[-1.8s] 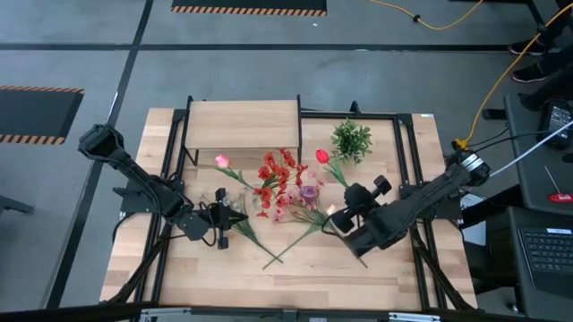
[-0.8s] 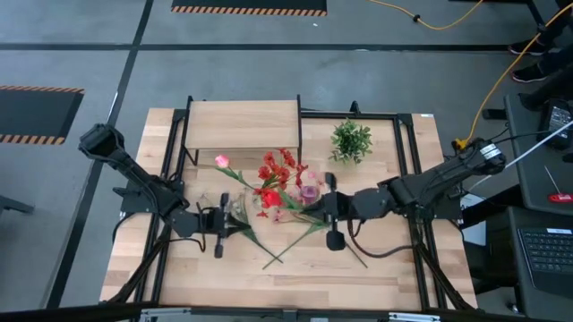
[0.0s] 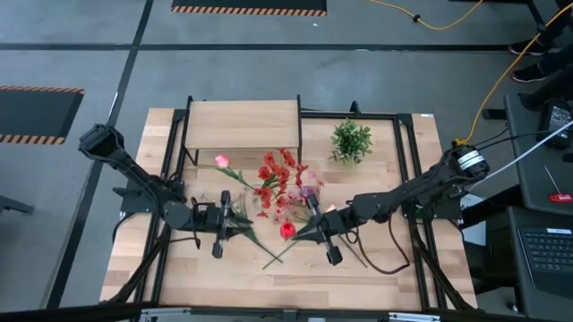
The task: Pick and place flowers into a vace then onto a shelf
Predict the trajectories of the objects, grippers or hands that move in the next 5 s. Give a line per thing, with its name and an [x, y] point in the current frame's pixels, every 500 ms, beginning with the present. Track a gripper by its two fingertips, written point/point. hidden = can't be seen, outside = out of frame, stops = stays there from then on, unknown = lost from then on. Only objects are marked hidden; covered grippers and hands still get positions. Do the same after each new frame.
red tulip: [295, 232] [289, 236] [288, 237] [287, 237] [285, 236] [274, 241] [261, 238] [248, 222] [235, 206] [224, 197] [225, 189]
robot's left gripper: [254, 223]/[253, 228] [271, 233]/[269, 247] [287, 235]/[286, 249] [291, 232]/[290, 245] [290, 240]/[289, 241] [286, 245]/[286, 245] [269, 249]/[269, 249] [250, 231]/[250, 231] [255, 218]/[255, 219] [243, 204]/[243, 204] [248, 197]/[249, 197]
robot's right gripper: [291, 238]/[291, 238] [286, 241]/[286, 241] [285, 244]/[285, 244] [284, 243]/[284, 243] [284, 244]/[284, 243] [286, 249]/[283, 241] [284, 248]/[281, 239] [282, 241]/[281, 240] [281, 239]/[281, 239] [281, 238]/[281, 238] [279, 232]/[279, 231]

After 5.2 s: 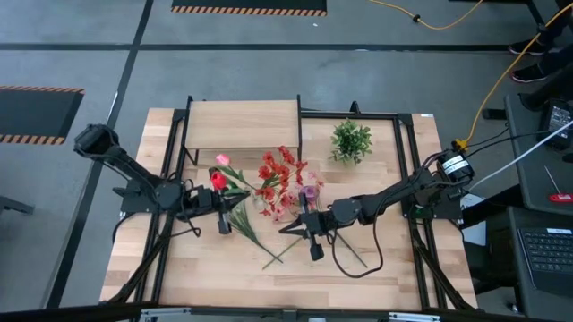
red tulip: [228, 184] [229, 181] [233, 178] [237, 176] [243, 176] [250, 182] [234, 194] [242, 207] stops
pink tulip: [238, 177] [249, 167] stops
red flower bunch: [278, 181] [275, 174] [274, 175] [274, 176] [272, 176] [270, 174] [269, 191] [273, 187] stops
robot's left gripper: [251, 192]/[251, 192] [252, 186]/[252, 187] [253, 185]/[253, 185] [253, 186]/[253, 187] [255, 185]/[255, 186] [257, 191]/[257, 193] [249, 189]/[252, 195] [249, 188]/[253, 198] [247, 187]/[252, 200] [242, 191]/[246, 204] [239, 193]/[243, 206]

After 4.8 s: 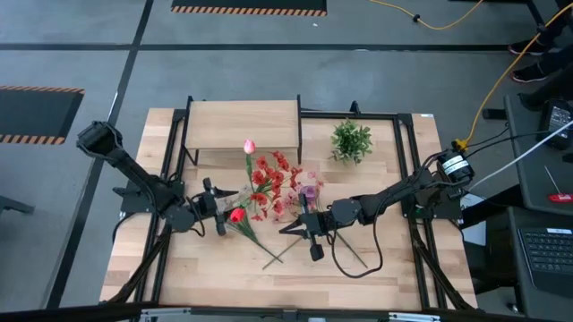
red tulip: [245, 208] [245, 208] [245, 208] [245, 208] [246, 208] [247, 208] [249, 208] [245, 196] [241, 185] [223, 164] [210, 138]
pink tulip: [251, 169] [251, 169] [251, 169] [251, 169] [251, 169] [251, 169] [252, 169] [247, 154] [243, 139] [223, 120] [198, 100]
red flower bunch: [274, 184] [274, 184] [274, 184] [274, 184] [274, 184] [274, 185] [275, 185] [269, 170] [264, 155] [251, 132] [234, 103]
clear glass vase: [252, 199] [252, 199] [252, 199] [252, 199] [252, 199] [253, 199] [253, 199] [249, 186] [245, 173] [234, 154] [220, 131]
robot's left gripper: [239, 193]/[243, 206] [239, 193]/[243, 206] [242, 193]/[247, 207] [249, 189]/[254, 203] [253, 187]/[257, 201] [255, 189]/[257, 200] [255, 189]/[257, 200] [252, 185]/[255, 196] [250, 173]/[254, 185] [236, 140]/[240, 151] [220, 119]/[227, 128]
robot's right gripper: [280, 232]/[280, 232] [280, 232]/[280, 232] [280, 232]/[280, 232] [280, 232]/[280, 232] [280, 233]/[280, 232] [280, 233]/[280, 232] [280, 233]/[280, 232] [280, 232]/[280, 232] [279, 228]/[279, 227] [276, 213]/[276, 213] [277, 211]/[277, 211]

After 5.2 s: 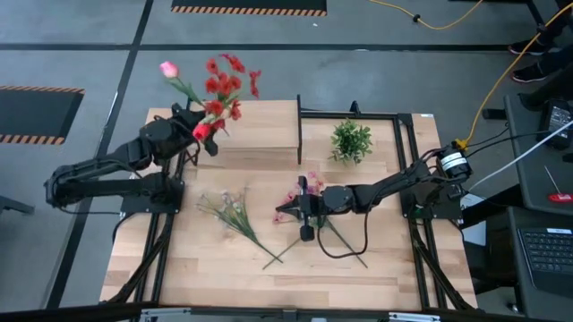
red tulip: [209, 128] [218, 111] [223, 102] stops
pink tulip: [189, 92] [197, 82] [200, 76] [199, 76] stops
red flower bunch: [227, 92] [232, 79] [230, 72] stops
robot's left gripper: [214, 110]/[222, 119] [213, 101]/[221, 108] [213, 97]/[221, 104] [212, 98]/[221, 104] [212, 98]/[221, 105] [211, 98]/[221, 106] [209, 107]/[218, 116] [211, 118]/[217, 127] [221, 145]/[221, 147] [234, 163]/[234, 163] [249, 181]/[249, 181]
robot's right gripper: [276, 209]/[276, 209] [276, 202]/[276, 201] [276, 201]/[276, 201] [276, 201]/[276, 201] [276, 201]/[276, 201] [276, 201]/[276, 201] [276, 201]/[276, 201] [276, 201]/[276, 201] [276, 202]/[276, 201] [277, 206]/[277, 206] [290, 208]/[290, 208]

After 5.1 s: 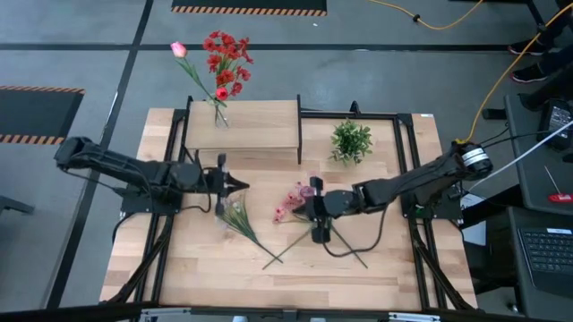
pink flower bunch: [312, 214] [312, 214] [312, 214] [312, 214] [312, 214] [312, 214] [312, 214] [313, 214] [313, 214] [313, 200] [313, 186]
robot's left gripper: [250, 185]/[250, 186] [257, 204]/[257, 204] [262, 200]/[262, 200] stops
robot's right gripper: [293, 211]/[293, 211] [314, 220]/[314, 220] [328, 230]/[330, 225] [327, 237]/[331, 223] [333, 238]/[337, 226] [329, 235]/[334, 224] [328, 232]/[333, 221] [327, 231]/[333, 221] [330, 229]/[330, 228] [328, 226]/[328, 226] [335, 207]/[335, 207]

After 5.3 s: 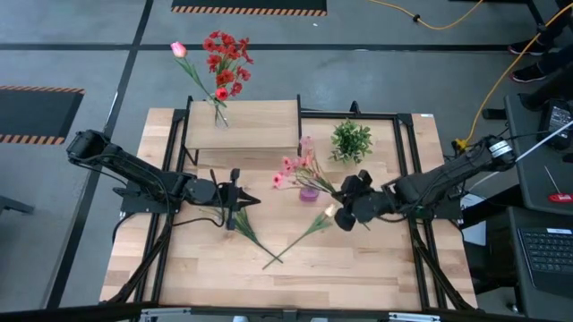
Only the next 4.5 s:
pink flower bunch: [312, 178] [291, 157] [293, 135] [301, 155] [317, 157] [324, 156] [316, 158] [304, 160] [297, 162] [293, 165]
robot's right gripper: [332, 196]/[332, 196] [310, 175]/[310, 175] [307, 155]/[307, 155] [299, 164]/[299, 164] [314, 165]/[314, 165] [314, 170]/[314, 170] [311, 169]/[311, 169] [306, 171]/[306, 171] [300, 174]/[300, 173] [299, 176]/[299, 174]

